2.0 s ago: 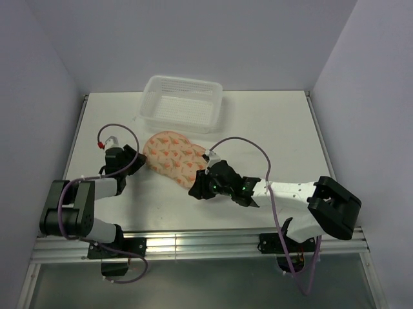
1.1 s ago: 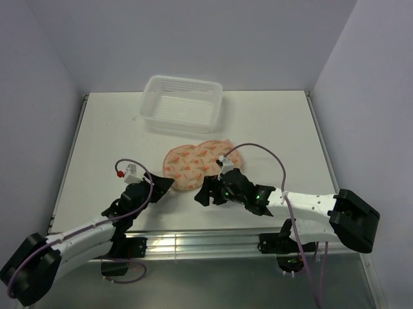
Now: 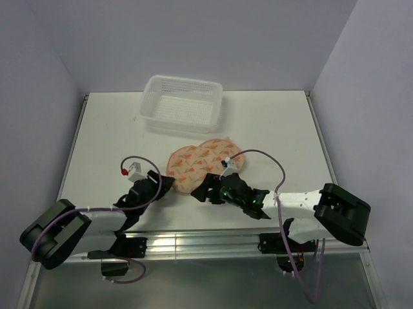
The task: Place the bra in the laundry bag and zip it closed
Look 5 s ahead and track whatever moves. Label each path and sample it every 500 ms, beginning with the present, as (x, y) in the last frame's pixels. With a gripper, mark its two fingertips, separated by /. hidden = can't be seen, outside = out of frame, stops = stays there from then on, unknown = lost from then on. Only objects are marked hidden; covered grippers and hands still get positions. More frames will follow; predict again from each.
robot's left gripper: (166, 184)/(173, 178) (172, 177)/(172, 177) (173, 176)/(173, 176) (174, 177)/(174, 177) (173, 180)/(173, 180) (173, 188)/(178, 185) (184, 201)/(192, 200) (188, 188)/(195, 187) (194, 186)/(194, 186) (184, 192)/(184, 192) (177, 196)/(177, 196)
robot's right gripper: (192, 193)/(205, 194) (195, 193)/(207, 198) (191, 186)/(202, 193) (193, 179)/(200, 186) (197, 181)/(197, 181) (197, 181)/(197, 181) (195, 180)/(195, 180) (195, 180)/(195, 180) (197, 181)/(197, 181) (199, 182)/(199, 182) (202, 182)/(208, 184)

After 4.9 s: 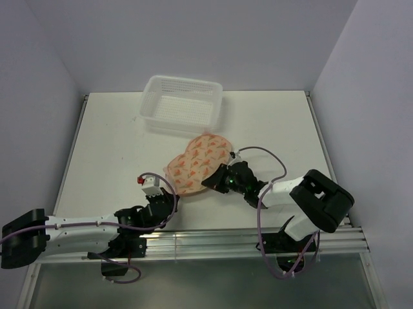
peach floral laundry bag: (199, 164) (201, 166) (200, 167) (192, 170) (186, 170) (186, 170) (186, 172) (179, 178) (185, 179) stops
robot's left gripper: (177, 195)/(177, 195) (194, 203)/(194, 203) (203, 206)/(203, 206) (188, 204)/(188, 204) (191, 204)/(191, 204) (209, 195)/(209, 195) (210, 195)/(210, 195) (209, 195)/(209, 195) (186, 191)/(199, 190) (151, 189)/(156, 186) (137, 180)/(142, 176)
robot's right gripper: (203, 182)/(205, 183) (202, 200)/(213, 205) (206, 195)/(208, 197) (214, 188)/(214, 188) (207, 190)/(219, 194) (208, 190)/(218, 195) (208, 183)/(218, 189) (215, 183)/(215, 183) (214, 186)/(224, 189) (187, 188)/(195, 182) (180, 197)/(189, 184)

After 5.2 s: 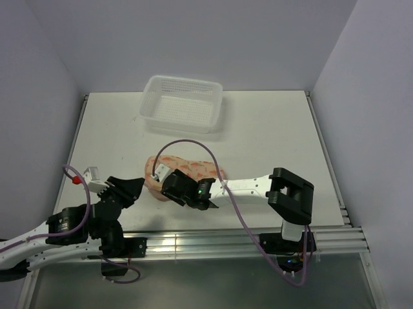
peach floral laundry bag: (184, 178) (183, 178) (182, 177) (183, 176) (185, 176) (181, 173) (168, 166) (189, 165) (193, 174) (196, 183) (193, 185)
pale pink bra: hidden hidden hidden (180, 183) (182, 181) (180, 175) (174, 160) (189, 169) (192, 177) (193, 188) (191, 192)
robot's left gripper: (138, 182)/(143, 178) (139, 185)/(144, 182) (143, 188)/(147, 185) (157, 202)/(166, 196) (162, 197)/(165, 193) (166, 195)/(167, 194) (163, 162)/(163, 162) (168, 161)/(168, 161) (172, 162)/(172, 162) (174, 178)/(174, 178) (162, 193)/(169, 188)
robot's right gripper: (178, 194)/(185, 183) (178, 195)/(186, 182) (184, 186)/(184, 186) (185, 162)/(185, 162) (190, 163)/(190, 163) (191, 164)/(191, 164) (194, 162)/(194, 162) (205, 160)/(205, 160) (207, 160)/(207, 160) (190, 177)/(190, 177) (182, 190)/(192, 183)

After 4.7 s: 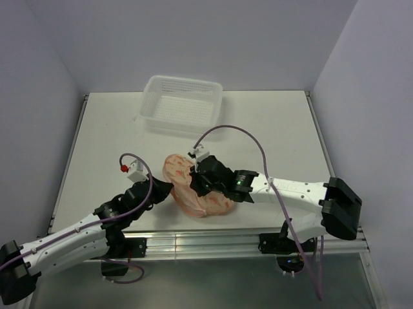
peach floral laundry bag: (196, 187) (190, 183) (192, 183) (190, 181) (190, 180) (190, 180) (190, 180) (190, 180) (188, 180) (198, 179) (206, 178)
robot's left gripper: (172, 184)/(172, 184) (161, 195)/(168, 191) (195, 210)/(199, 210) (210, 209)/(217, 210) (205, 206)/(212, 207) (202, 207)/(207, 207) (206, 206)/(206, 206) (205, 205)/(205, 205) (204, 205)/(204, 205) (189, 204)/(189, 204) (207, 198)/(207, 198)
robot's right gripper: (191, 186)/(191, 186) (189, 193)/(206, 184) (217, 204)/(230, 206) (213, 196)/(222, 199) (213, 198)/(221, 201) (213, 199)/(220, 202) (214, 200)/(220, 202) (214, 197)/(222, 200) (217, 196)/(217, 196) (232, 183)/(232, 183) (215, 190)/(227, 192)

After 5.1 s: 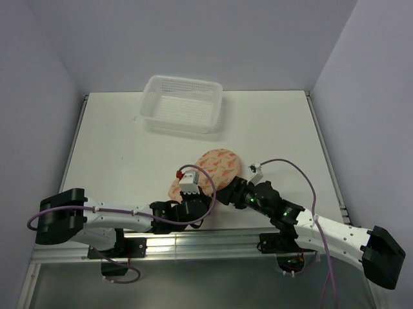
peach floral laundry bag: (206, 178) (207, 179) (206, 171) (208, 172) (211, 171) (211, 170) (212, 167) (210, 168) (201, 171) (200, 167) (201, 162)
robot's left gripper: (211, 198)/(211, 198) (211, 201)/(211, 201) (186, 204)/(186, 204) (200, 207)/(200, 207) (212, 206)/(212, 206) (210, 202)/(210, 202) (206, 198)/(206, 198) (211, 201)/(211, 201) (191, 202)/(191, 202) (175, 205)/(175, 205) (175, 197)/(188, 194)
robot's right gripper: (213, 194)/(224, 197) (213, 189)/(213, 189) (221, 174)/(221, 174) (212, 187)/(222, 190) (214, 196)/(224, 201) (214, 193)/(224, 200) (220, 191)/(229, 197) (215, 197)/(221, 201) (217, 189)/(217, 189) (221, 184)/(221, 184) (215, 183)/(230, 185)

